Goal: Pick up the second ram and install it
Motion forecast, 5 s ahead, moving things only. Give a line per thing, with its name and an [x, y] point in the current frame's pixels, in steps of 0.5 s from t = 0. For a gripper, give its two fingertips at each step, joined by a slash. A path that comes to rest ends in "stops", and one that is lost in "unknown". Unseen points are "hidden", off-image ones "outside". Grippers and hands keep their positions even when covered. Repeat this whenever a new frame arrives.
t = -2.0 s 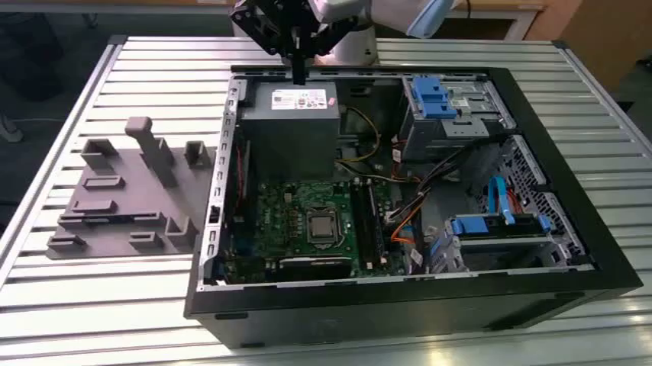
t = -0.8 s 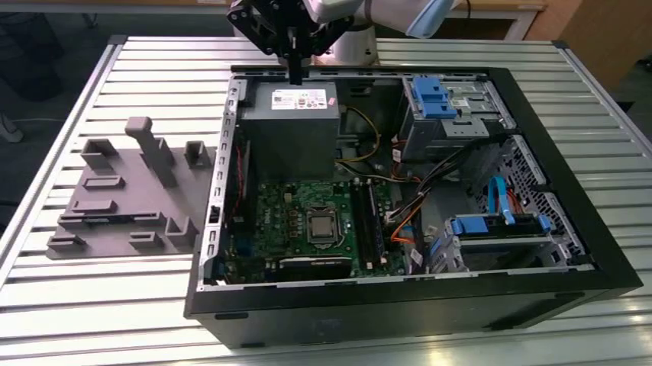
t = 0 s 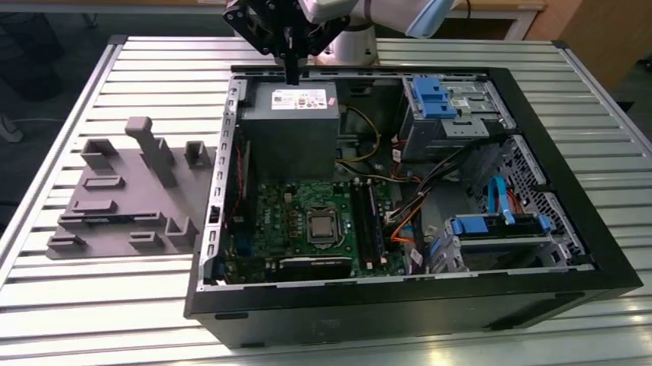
gripper: [295, 88]/[294, 88] [293, 88]/[292, 88] [292, 88]/[291, 88] [290, 88]/[290, 88] [288, 89]/[288, 89] [287, 89]/[286, 89] [286, 89]/[285, 89] [284, 89]/[284, 89] stops

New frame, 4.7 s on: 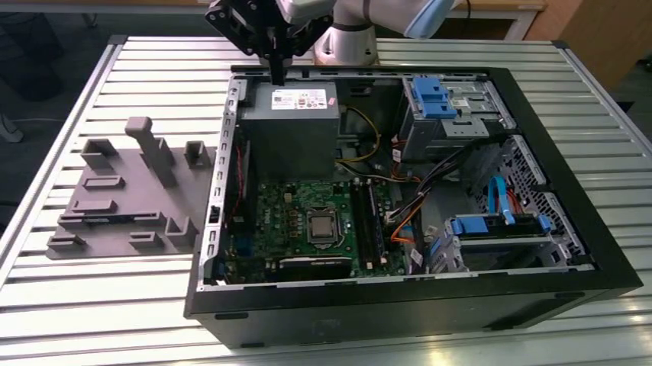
gripper: [281, 89]/[281, 89] [280, 89]/[279, 89] [279, 89]/[278, 89] [277, 89]/[276, 89] [272, 89]/[271, 89] [267, 89]/[266, 89] [263, 89]/[262, 89] [259, 90]/[258, 90] [255, 90]/[254, 90] [250, 90]/[250, 90] [246, 90]/[245, 90]

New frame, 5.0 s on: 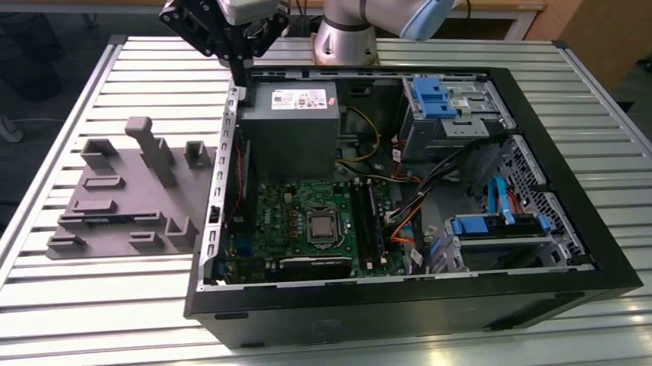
gripper: [246, 90]/[245, 90] [242, 90]/[242, 90] [239, 90]/[239, 90] [235, 91]/[234, 91] [230, 91]/[230, 91] [227, 91]/[227, 91] [224, 91]/[223, 91] [221, 91]/[220, 91] [217, 91]/[217, 91] [214, 92]/[213, 92] [212, 92]/[211, 92]

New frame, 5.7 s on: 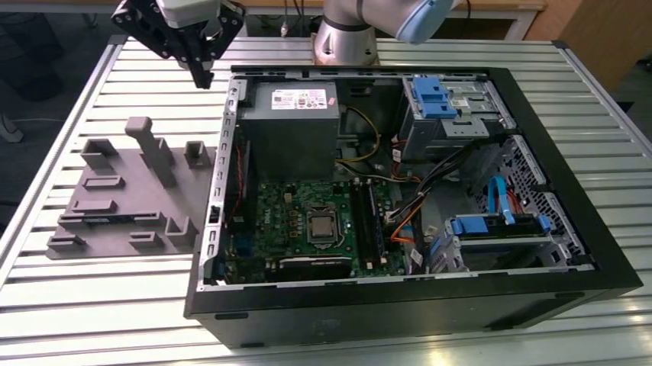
gripper: [209, 92]/[209, 92] [207, 92]/[207, 92] [205, 92]/[204, 92] [202, 92]/[201, 92] [199, 92]/[198, 92] [196, 93]/[196, 93] [194, 93]/[193, 93] [189, 93]/[189, 93] [185, 93]/[185, 93] [179, 93]/[179, 93] [172, 95]/[171, 95]

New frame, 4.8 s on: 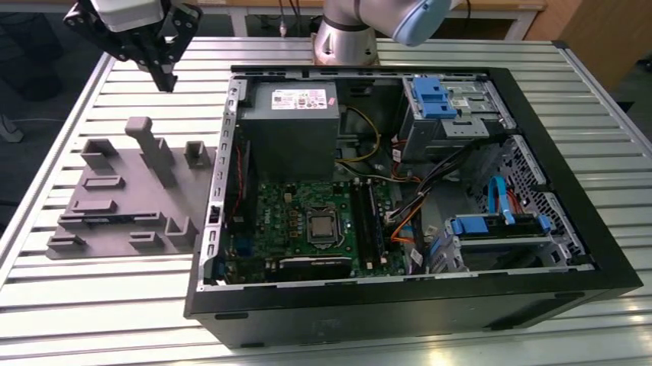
gripper: [175, 95]/[174, 95] [165, 96]/[165, 96] [155, 98]/[154, 98] [144, 99]/[144, 99] [128, 102]/[128, 102] [113, 109]/[112, 109] [99, 117]/[98, 117] [84, 123]/[84, 123] [70, 129]/[69, 129] stops

